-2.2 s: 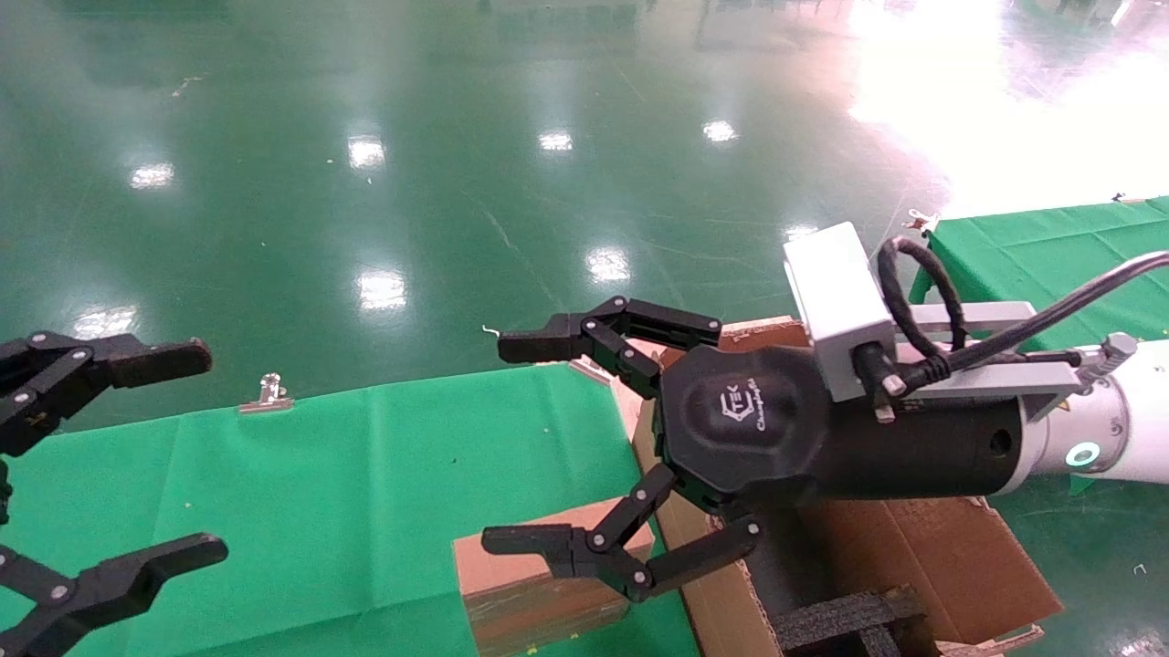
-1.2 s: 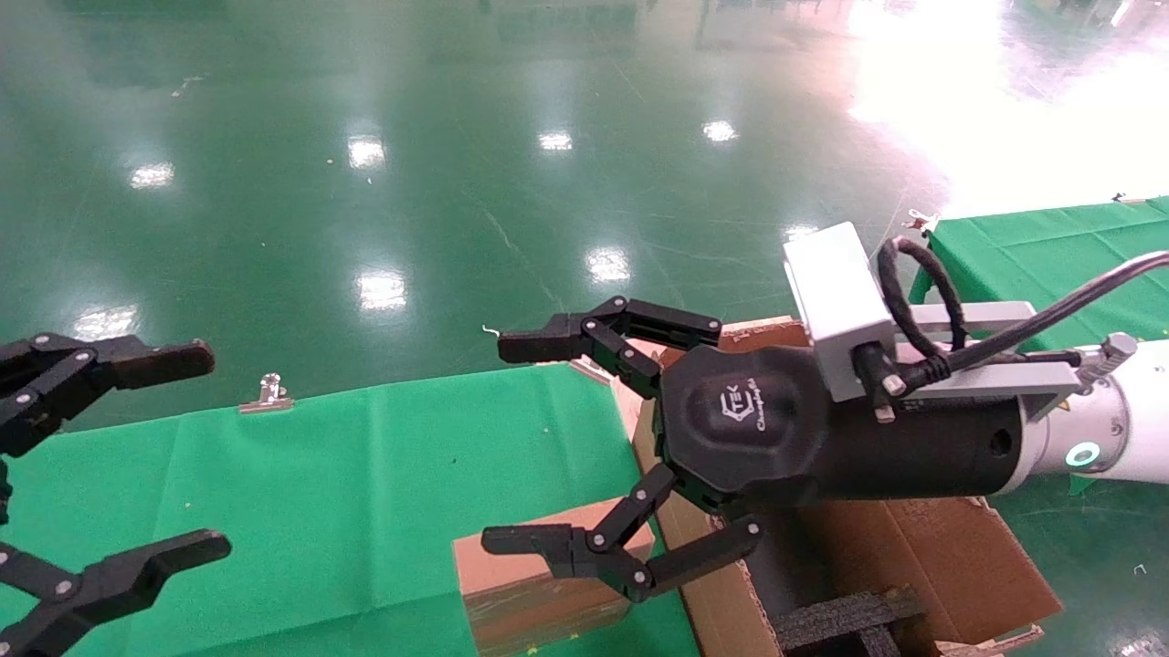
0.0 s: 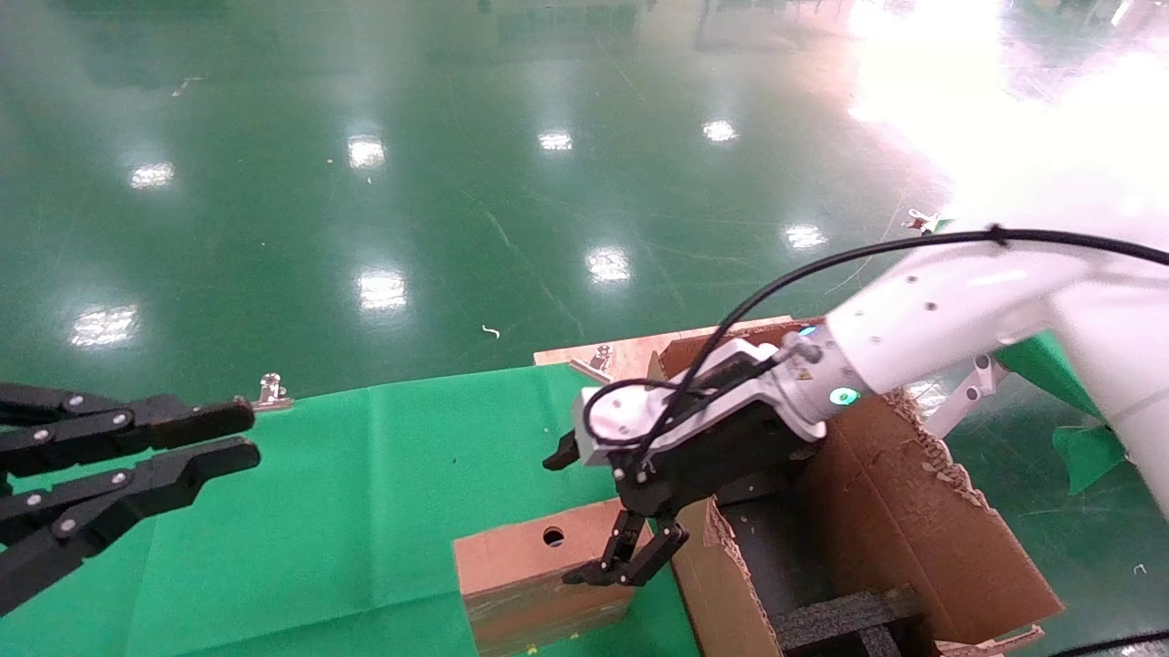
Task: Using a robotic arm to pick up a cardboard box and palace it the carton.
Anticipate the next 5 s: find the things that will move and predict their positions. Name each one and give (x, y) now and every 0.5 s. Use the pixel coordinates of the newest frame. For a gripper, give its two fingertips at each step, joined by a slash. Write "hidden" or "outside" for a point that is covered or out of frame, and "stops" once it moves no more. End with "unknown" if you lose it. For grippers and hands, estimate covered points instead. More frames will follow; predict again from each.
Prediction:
small cardboard box with hole: (553, 577) (553, 577) (553, 577) (553, 575) (553, 572) (542, 409) (660, 326) (811, 274) (846, 329) (859, 353) (888, 377)
robot's left gripper: (160, 466)/(155, 422) (161, 448)/(160, 438) (161, 452)/(159, 434) (158, 480)/(149, 410) (139, 522)/(124, 384) (124, 543)/(108, 373) stops
robot's right gripper: (573, 562)/(556, 473) (602, 568)/(572, 490) (606, 566)/(573, 491) (600, 562)/(574, 500) (589, 547)/(575, 513) (582, 408)/(575, 382) (658, 263)/(654, 236) (844, 261)/(844, 235) (914, 332)/(916, 307) (908, 344)/(913, 321) (916, 390)/(930, 375)

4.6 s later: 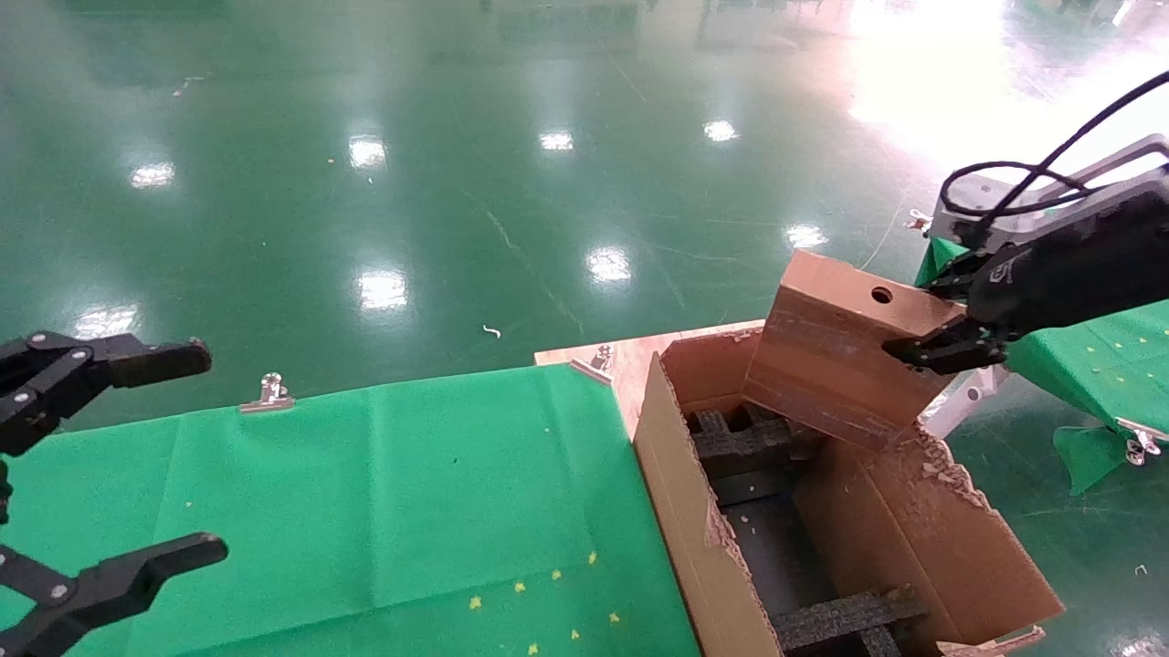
small cardboard box with hole: (855, 349) (897, 384) (909, 404) (908, 425) (916, 453) (925, 471) (932, 476) (906, 476) (888, 485) (875, 496) (868, 511)
robot's right gripper: (906, 348)/(913, 327) (922, 394)/(938, 381) (930, 393)/(949, 383) (925, 419)/(947, 415) (931, 446)/(954, 442) (948, 460)/(969, 457) (949, 463)/(968, 460) (922, 468)/(939, 464) (899, 478)/(915, 474) (883, 496)/(898, 492) (870, 520)/(884, 516)

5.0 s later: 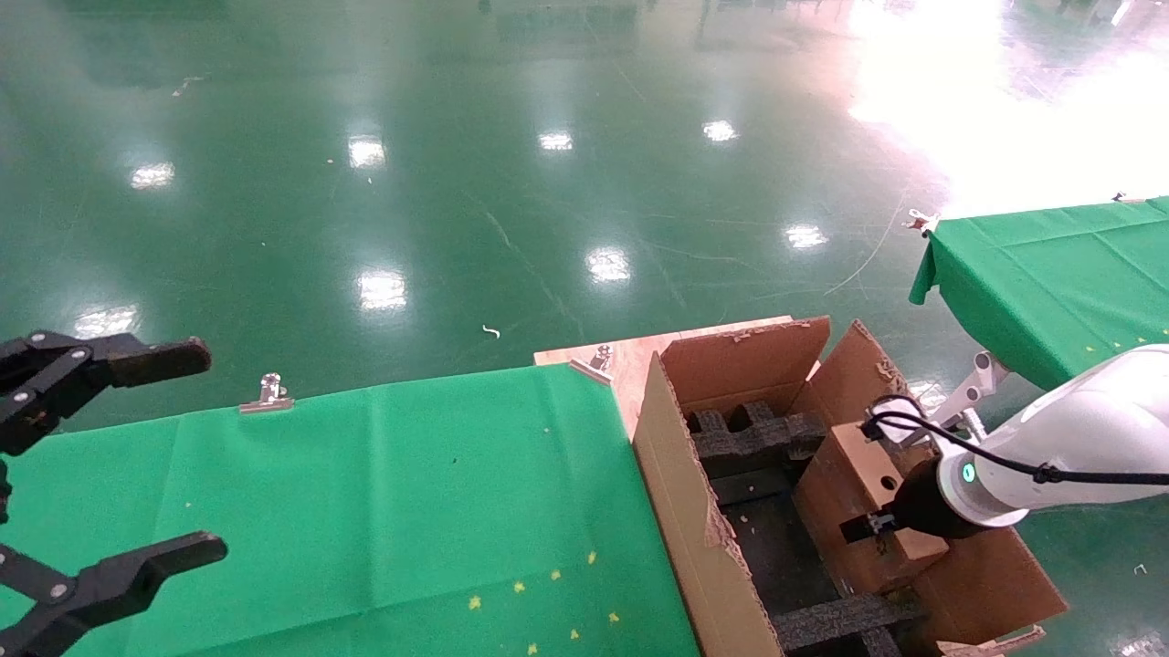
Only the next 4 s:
small cardboard box with hole: (868, 511) (866, 520) (865, 516) (845, 522) (833, 527) stops
robot's right gripper: (870, 520)/(884, 516) (867, 534)/(880, 530) (865, 534)/(885, 527) (854, 506)/(895, 492) (765, 354)/(821, 335) (670, 254)/(730, 239) (621, 300)/(677, 275) (551, 368)/(597, 323) (502, 428)/(535, 351)

